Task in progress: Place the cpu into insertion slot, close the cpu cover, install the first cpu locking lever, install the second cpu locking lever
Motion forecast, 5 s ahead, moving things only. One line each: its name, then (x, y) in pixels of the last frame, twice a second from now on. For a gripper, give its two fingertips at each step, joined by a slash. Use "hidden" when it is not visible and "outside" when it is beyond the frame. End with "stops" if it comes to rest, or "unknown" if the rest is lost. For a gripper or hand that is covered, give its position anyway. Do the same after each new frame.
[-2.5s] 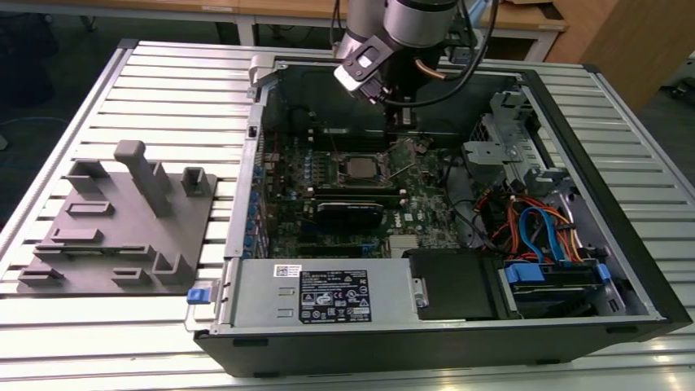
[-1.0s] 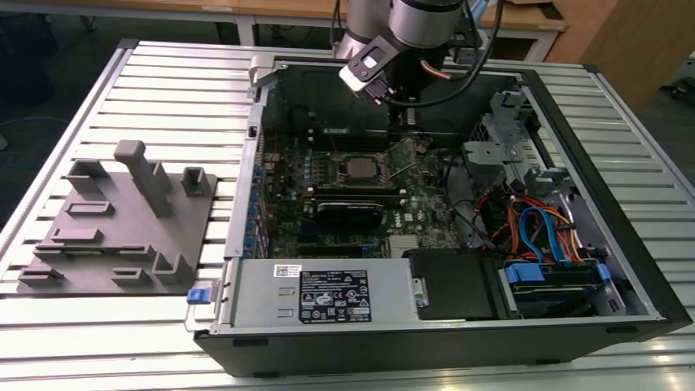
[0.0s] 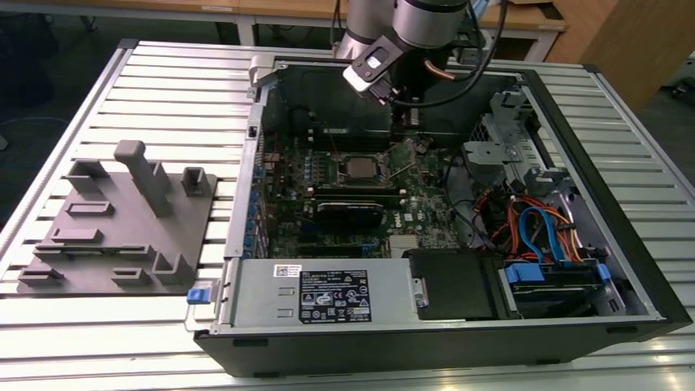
gripper: (394, 148)/(394, 148) (397, 148)/(397, 148) (400, 148)/(400, 148) (403, 149)/(403, 149) (408, 150)/(408, 149) (415, 150)/(415, 150) (419, 152)/(419, 151) (421, 153)/(421, 153) stops

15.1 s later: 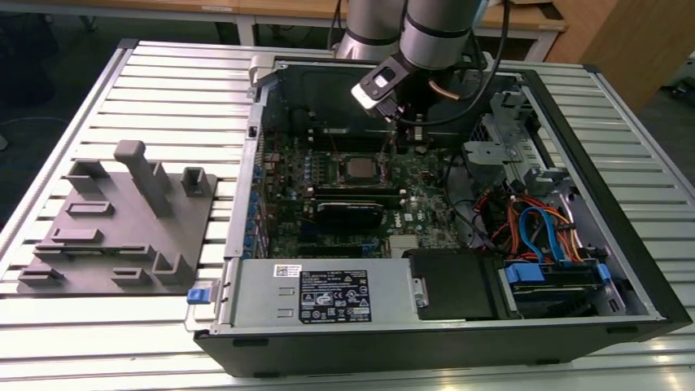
gripper: (398, 160)/(398, 159) (397, 160)/(397, 159) (396, 160)/(396, 160) (395, 160)/(395, 160) (394, 160)/(393, 160) (393, 160)/(393, 160) (392, 160)/(392, 160) (392, 160)/(392, 160) (392, 160)/(391, 160) (390, 161)/(390, 160) (383, 162)/(383, 161)

